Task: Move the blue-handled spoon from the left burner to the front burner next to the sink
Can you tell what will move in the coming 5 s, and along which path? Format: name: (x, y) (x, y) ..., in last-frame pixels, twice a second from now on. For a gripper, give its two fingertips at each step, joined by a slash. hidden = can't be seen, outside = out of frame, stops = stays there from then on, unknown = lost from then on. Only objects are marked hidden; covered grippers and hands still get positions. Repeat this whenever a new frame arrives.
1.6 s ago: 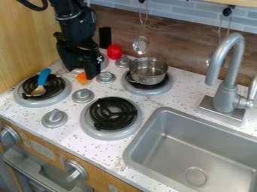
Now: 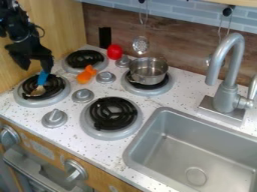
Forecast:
blue-handled spoon: (41, 82) (41, 82) (41, 82) (39, 82) (35, 77) (34, 76) (59, 94) (96, 102) (102, 111) (99, 111) (96, 113)
black robot gripper: (26, 70)/(48, 73) (29, 76)/(51, 79) (34, 82)/(53, 84) (36, 83)/(45, 85) (34, 77)/(42, 79) (34, 76)/(42, 78) (60, 93)/(68, 97) (96, 103)/(104, 107) (100, 113)/(107, 118) (97, 113)/(106, 118) (90, 104)/(108, 112)

